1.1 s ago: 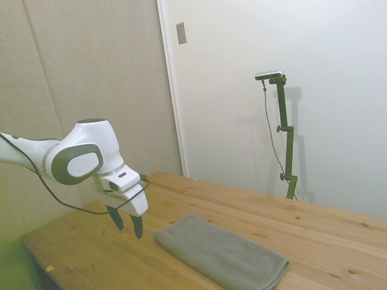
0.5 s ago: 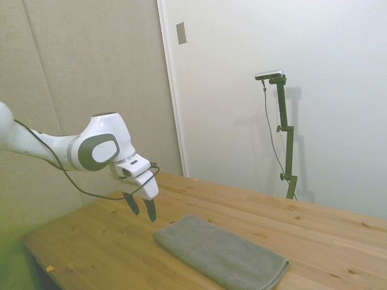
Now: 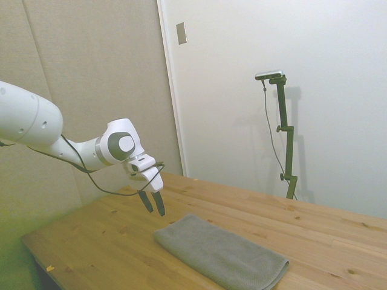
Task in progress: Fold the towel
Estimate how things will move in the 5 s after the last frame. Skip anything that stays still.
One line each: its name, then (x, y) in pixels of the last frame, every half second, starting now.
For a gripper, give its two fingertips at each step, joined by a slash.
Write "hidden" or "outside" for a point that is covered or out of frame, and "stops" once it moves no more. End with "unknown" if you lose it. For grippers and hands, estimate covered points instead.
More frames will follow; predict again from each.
gray towel: (221, 253) (221, 253) (221, 253) (221, 253) (221, 253) (222, 253) (222, 253) (223, 253) (225, 253) (228, 253) (233, 254)
gripper: (163, 213)/(152, 210) (169, 217)/(159, 216) (171, 221)/(162, 220) (177, 223)/(168, 223) (183, 226)/(174, 227) (185, 229)/(176, 228) (186, 231)/(176, 229) (187, 233)/(181, 232) (186, 234)/(185, 234) (190, 224)/(189, 224) (207, 221)/(207, 221)

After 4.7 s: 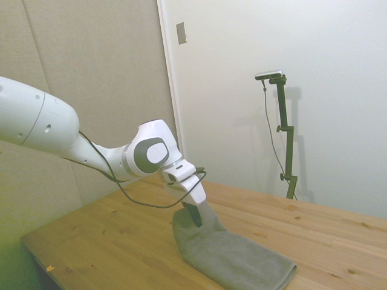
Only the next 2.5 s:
gray towel: (229, 253) (235, 254) (242, 256) (246, 261) (248, 267) (249, 268)
gripper: (198, 224)/(198, 224) (208, 221)/(208, 221) (225, 233)/(225, 233) (240, 252)/(240, 252) (252, 263)/(246, 257) (247, 261)/(233, 247)

